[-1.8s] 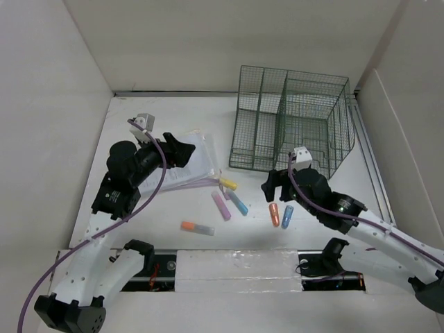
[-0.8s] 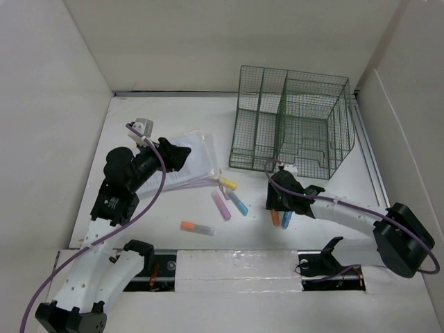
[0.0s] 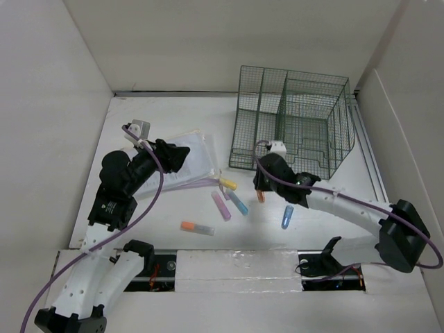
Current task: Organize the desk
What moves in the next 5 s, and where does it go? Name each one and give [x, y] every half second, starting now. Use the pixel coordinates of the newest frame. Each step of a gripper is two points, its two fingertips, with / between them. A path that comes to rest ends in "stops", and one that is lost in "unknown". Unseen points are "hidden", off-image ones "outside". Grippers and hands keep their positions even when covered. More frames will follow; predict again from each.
small translucent orange case: [259, 191] [237, 145] [240, 143] hidden [241, 160] [242, 160] [242, 160] [242, 160] hidden [242, 160] [242, 160]
small translucent blue case: [287, 216] [287, 216] [287, 216] [287, 216] [287, 216] [287, 216] [306, 232] [317, 242] stops
robot's left gripper: [176, 144]/[188, 147] [175, 144]/[188, 148] [176, 145]/[188, 148] [176, 145]/[188, 149] [176, 145]/[188, 149] [176, 145]/[189, 149] [175, 146]/[187, 150] [172, 146]/[184, 151] [216, 152]/[228, 158] [286, 204]/[294, 217] [303, 221]/[309, 238]
robot's right gripper: [256, 180]/[262, 180] [233, 133]/[238, 132] [236, 130]/[242, 130] [238, 136]/[243, 136] [236, 143]/[245, 143] [252, 144]/[252, 144] [274, 207]/[290, 213] [288, 198]/[290, 199] [285, 99]/[299, 101] [318, 75]/[333, 72] [313, 87]/[326, 81]

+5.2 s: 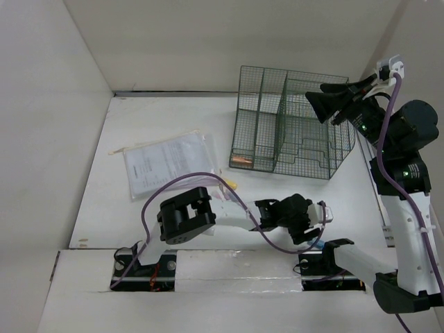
small translucent blue case: [318, 243] [318, 243] hidden [294, 225] [267, 171] [241, 143] [244, 149] [245, 154] stops
robot's left gripper: [308, 222]/[312, 239] [315, 231]/[317, 248] [318, 235]/[319, 241] [287, 221]/[289, 226] [254, 168]/[258, 171] [233, 148]/[238, 150] [237, 152]/[241, 155] [238, 155]/[242, 159] [231, 149]/[242, 157] [222, 128]/[224, 128] [193, 133]/[203, 135]
robot's right gripper: [309, 90]/[322, 84] [304, 93]/[316, 87] [304, 95]/[317, 89] [305, 99]/[317, 94] [304, 120]/[315, 119] [297, 136]/[307, 135] [295, 137]/[305, 136] [294, 137]/[304, 136] [293, 137]/[302, 136] [267, 153]/[267, 153] [234, 196]/[244, 190]

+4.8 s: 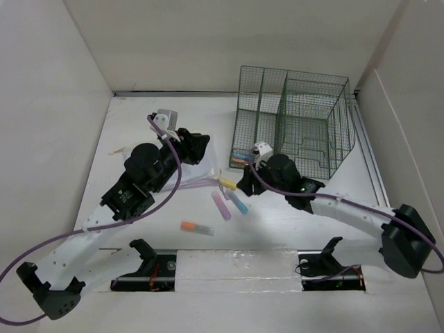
pouch with printed documents: [169, 164] [169, 164] [169, 164] [169, 164] [169, 164] [168, 164] [166, 163] [169, 160] [173, 148] [174, 154] [173, 155]
robot's left gripper: [202, 134]/[209, 136] [184, 141]/[195, 143] [184, 141]/[196, 144] [178, 142]/[190, 143] [179, 142]/[190, 143] [180, 142]/[191, 144] [180, 142]/[192, 144] [179, 142]/[191, 143] [175, 141]/[187, 142] [174, 152]/[194, 143] [180, 196]/[186, 177]
robot's right gripper: [238, 183]/[246, 179] [226, 188]/[233, 184] [225, 178]/[232, 175] [205, 150]/[210, 148] [203, 158]/[210, 156] [203, 159]/[211, 157] [204, 160]/[204, 160] [202, 157]/[202, 157] [197, 136]/[197, 136] [198, 150]/[198, 150] [197, 145]/[197, 145]

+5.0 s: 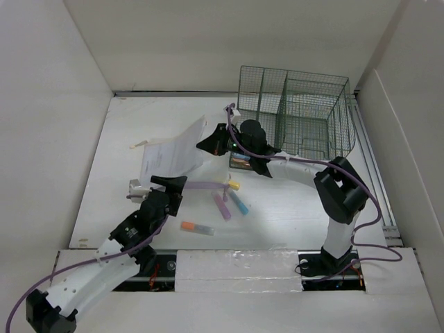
pouch with printed documents: [173, 155] [171, 158] [173, 160] [167, 162] [167, 165] [163, 158] [191, 79] [321, 75] [324, 108] [320, 111] [324, 110]
robot's left gripper: [180, 195]/[185, 177] [176, 190]/[178, 174] [169, 171]/[170, 169] [171, 170]/[171, 168] [172, 174]/[173, 172] [171, 177]/[173, 172] [143, 159]/[146, 149] [158, 158]/[169, 148] [168, 159]/[180, 151] [175, 159]/[188, 152] [176, 159]/[189, 151]
robot's right gripper: [197, 145]/[197, 145] [194, 148]/[194, 148] [197, 156]/[197, 156] [193, 172]/[206, 172] [186, 175]/[199, 179] [187, 164]/[187, 164] [198, 96]/[198, 96] [319, 91]/[319, 91] [323, 121]/[323, 121] [314, 121]/[314, 121] [316, 113]/[316, 113]

